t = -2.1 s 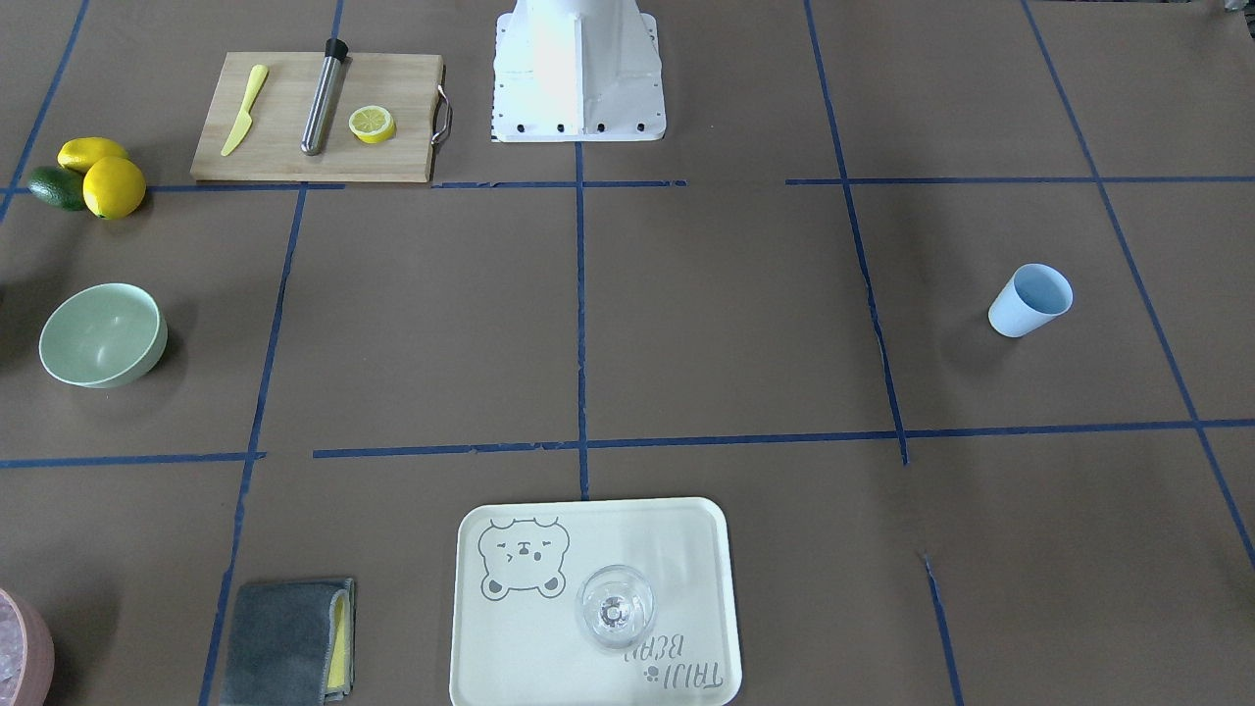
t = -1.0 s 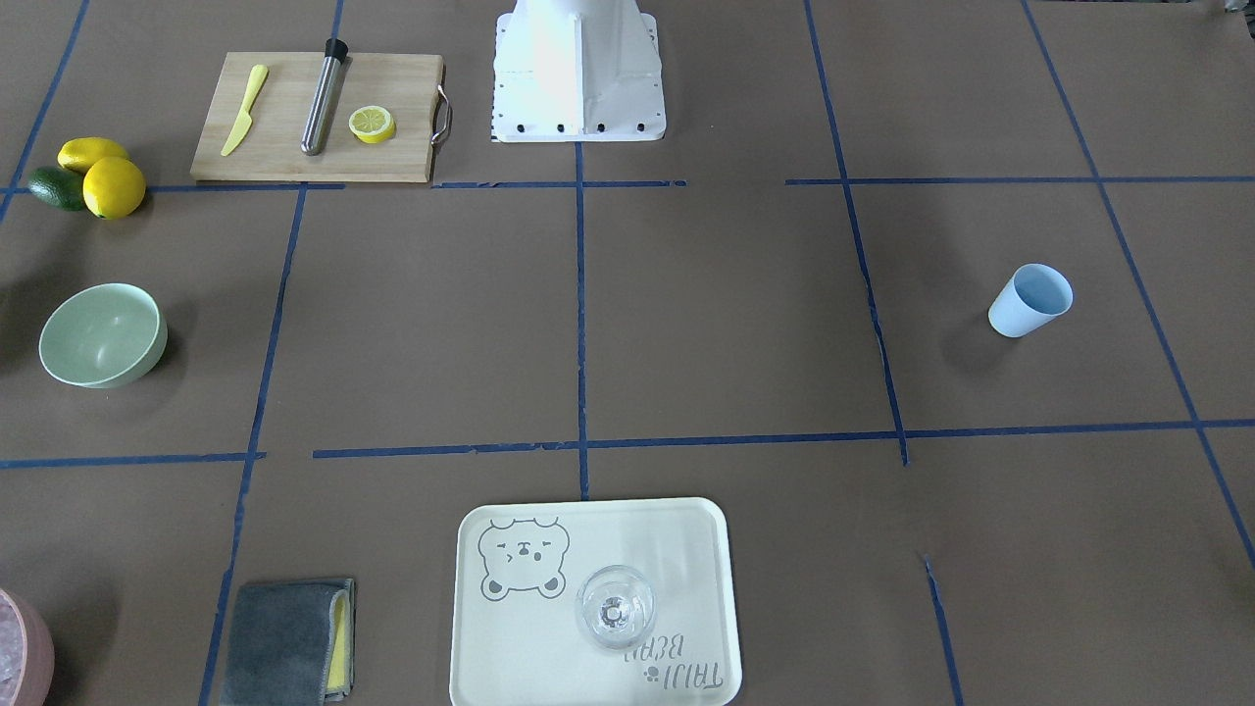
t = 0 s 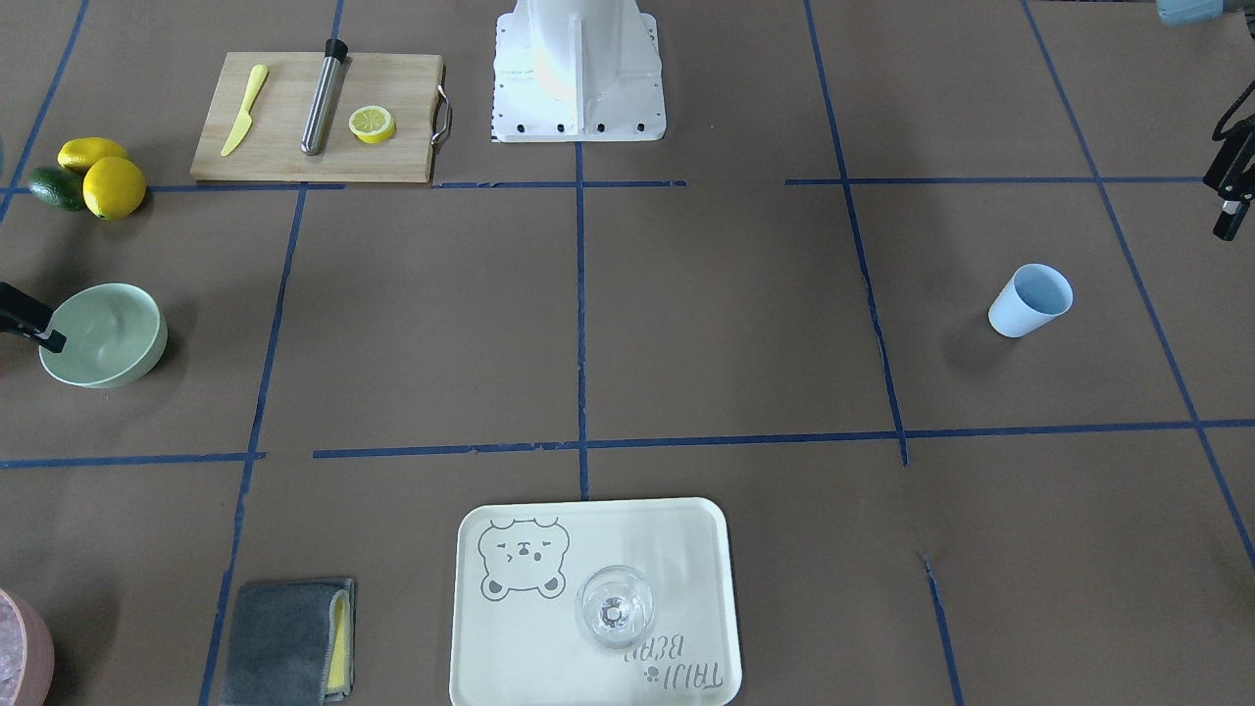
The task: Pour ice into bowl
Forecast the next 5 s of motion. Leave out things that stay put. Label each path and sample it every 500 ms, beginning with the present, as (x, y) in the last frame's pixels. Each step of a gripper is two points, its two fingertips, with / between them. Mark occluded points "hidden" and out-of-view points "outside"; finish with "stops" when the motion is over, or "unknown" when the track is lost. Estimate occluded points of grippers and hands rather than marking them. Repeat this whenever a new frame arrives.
pale green bowl: (104, 335) (108, 332) (113, 328) (143, 320) (220, 305) (362, 290) (512, 275) (598, 270) (633, 273) (670, 279) (713, 299)
robot's left gripper: outside/(1226, 238) outside/(1213, 241) outside/(1164, 247) (1207, 245)/(1124, 240) (1141, 238)/(1068, 236) (1105, 254)/(1040, 256) (1059, 278)/(999, 281) (1057, 306)/(996, 312) (1055, 319)/(1002, 325) (1031, 320)/(984, 322) (1035, 307)/(984, 308)
robot's right gripper: (60, 348)/outside (99, 347)/(39, 352) (84, 341)/(69, 343) (92, 331)/(89, 331) (178, 312)/(175, 312) (393, 278)/(390, 277) (502, 264)/(499, 264) (555, 276)/(552, 275) (586, 276)/(583, 276) (622, 279)/(619, 279) (672, 304)/(668, 304)

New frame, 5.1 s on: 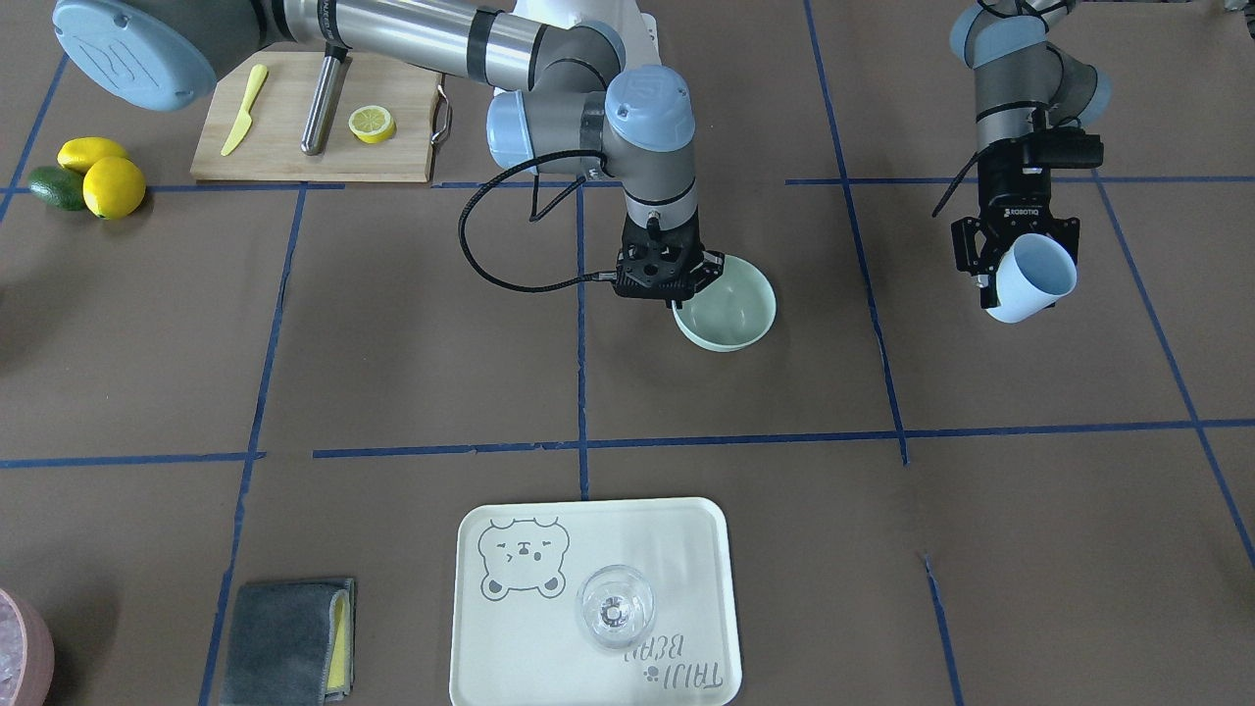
light blue cup: (1029, 278) (1012, 284) (932, 281) (853, 277) (818, 273) (810, 271) (808, 273) (812, 278) (815, 281) (811, 271) (807, 260)
robot's left gripper: (1042, 308)/(991, 308) (1043, 315)/(983, 317) (1001, 323)/(939, 330) (911, 308)/(855, 317) (846, 294)/(800, 309) (839, 290)/(809, 308) (838, 291)/(828, 310) (836, 295)/(837, 312) (833, 295)/(841, 311) (831, 294)/(842, 309) (824, 275)/(832, 291)
robot's right gripper: (678, 305)/(675, 305) (704, 306)/(657, 305) (617, 316)/(551, 313) (577, 324)/(512, 320) (568, 321)/(503, 318) stops

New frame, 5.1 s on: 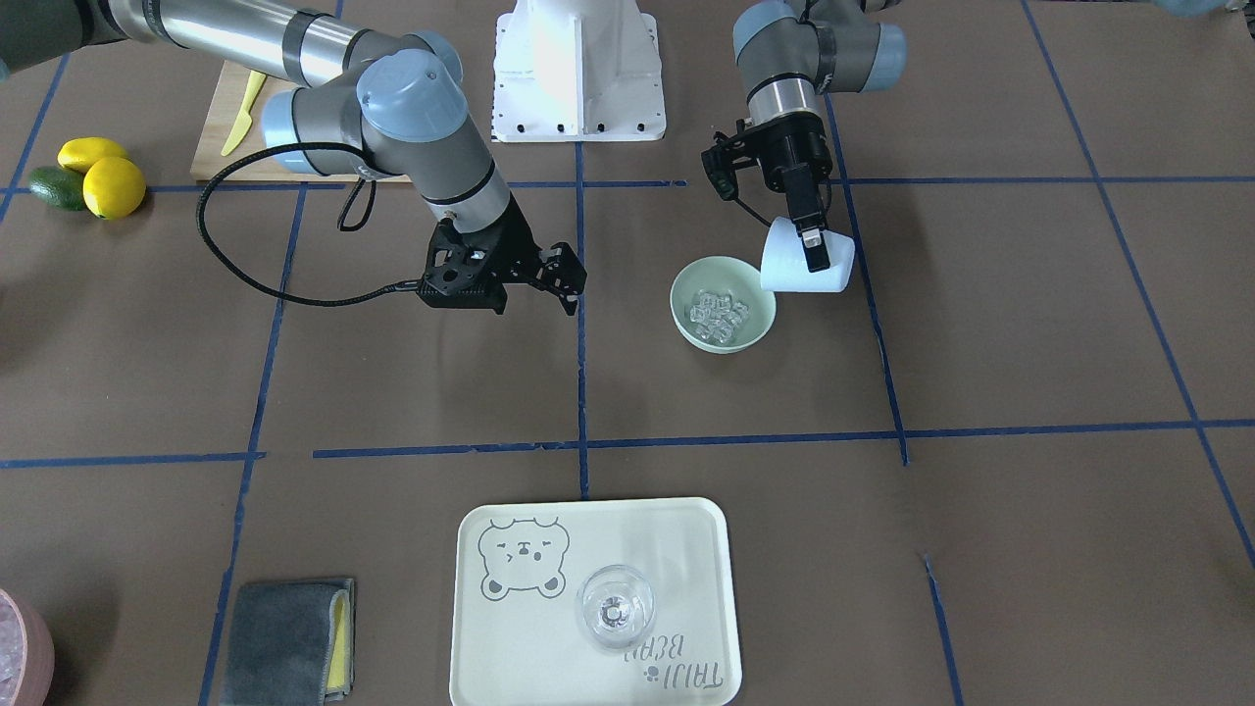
light blue cup: (806, 257) (882, 244) (959, 231) (1032, 220) (1065, 227) (1097, 234) (1126, 239) (1126, 241) (1126, 242) (1123, 246) (1111, 260)
robot's left gripper: (818, 272)/(824, 287) (827, 252)/(821, 262) (922, 247)/(889, 251) (1075, 249)/(1021, 253) (1131, 252)/(1069, 249) (1135, 260)/(1074, 256) (1140, 271)/(1084, 268) (1140, 274)/(1085, 271) (1140, 274)/(1084, 272) (1138, 276)/(1083, 274) (1132, 286)/(1078, 284)
robot's right gripper: (573, 311)/(507, 311) (577, 309)/(512, 308) (587, 303)/(521, 304) (613, 285)/(547, 289) (628, 275)/(562, 280) (634, 271)/(568, 276) (659, 266)/(593, 269) (710, 298)/(643, 301) (699, 313)/(641, 316) (675, 317)/(669, 317) (687, 305)/(683, 306)

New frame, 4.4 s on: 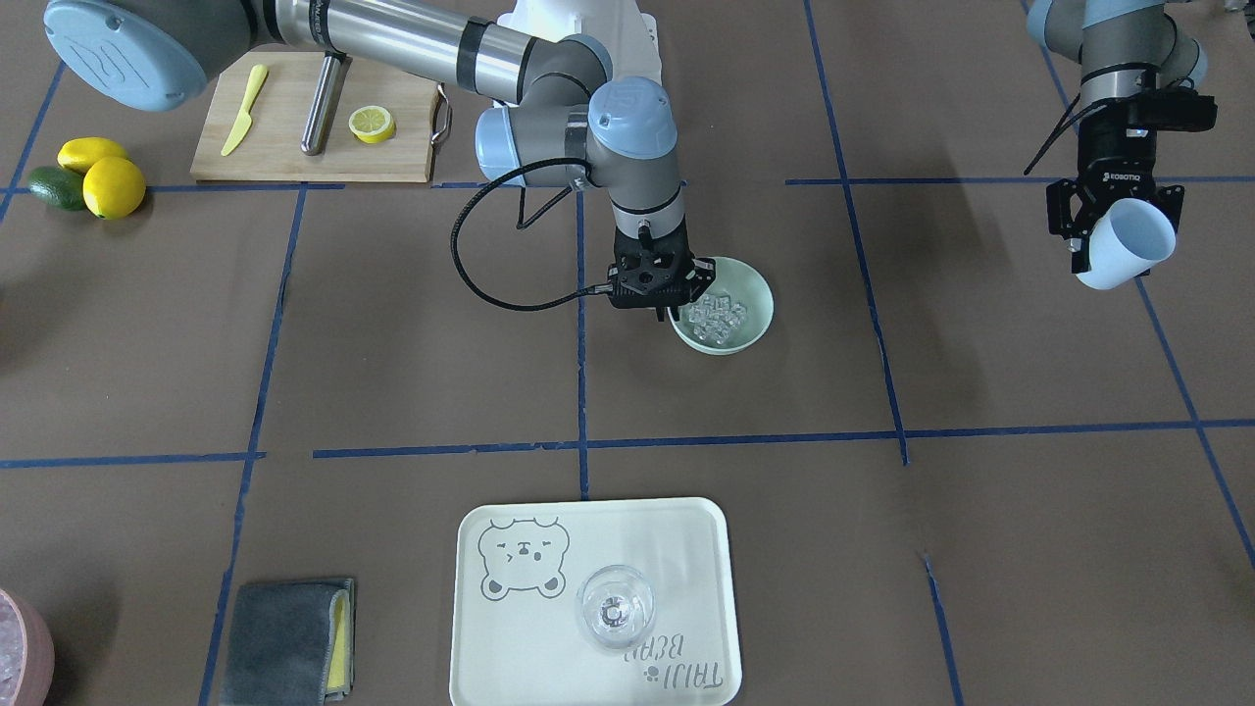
pale green bowl: (720, 306) (724, 297) (728, 288) (689, 278) (630, 272) (573, 271) (503, 264) (415, 250) (311, 251) (240, 268) (180, 288)
light blue cup: (1126, 243) (1114, 257) (1102, 272) (1074, 283) (1050, 289) (1039, 291) stops
clear ice cubes: (714, 318) (718, 308) (722, 299) (685, 290) (629, 284) (574, 284) (507, 278) (423, 264) (324, 263) (256, 279) (197, 297)
robot's left gripper: (1139, 275)/(1083, 273) (1133, 282)/(1078, 280) (1112, 304)/(1061, 304) (1078, 313)/(1028, 314) (1062, 314)/(1013, 314) (1067, 307)/(1000, 307) (1086, 284)/(1015, 282) (1134, 254)/(1052, 252) (1131, 273)/(1040, 276) (1159, 297)/(1054, 306) (1203, 310)/(1091, 317)
robot's right gripper: (679, 318)/(663, 318) (683, 308)/(680, 309) (683, 297)/(679, 298) (625, 286)/(621, 286) (581, 286)/(577, 286) (528, 291)/(524, 292) (470, 281)/(466, 282) (382, 264)/(379, 264) (277, 265)/(274, 266) (185, 294)/(181, 294) (85, 319)/(81, 320)

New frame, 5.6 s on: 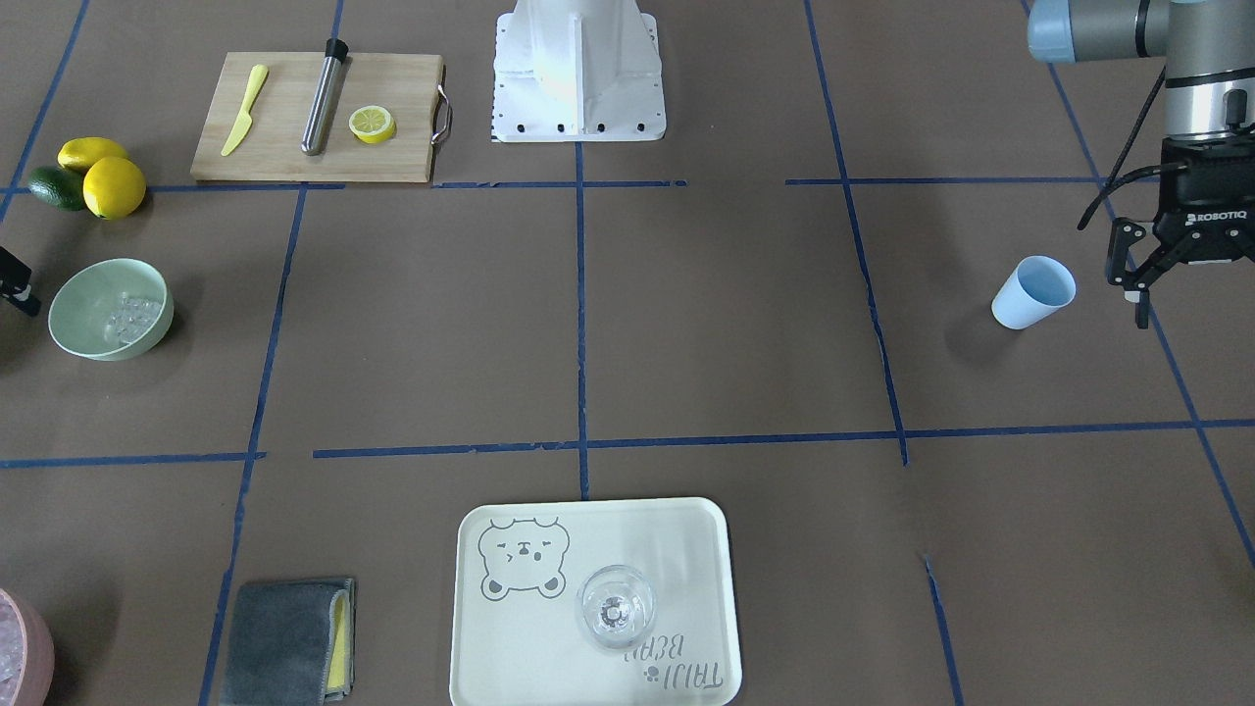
robot's left gripper: outside/(1147, 326) outside/(1232, 326) outside outside outside stops
robot's right gripper: (39, 314)/outside outside outside outside outside outside outside outside outside stops

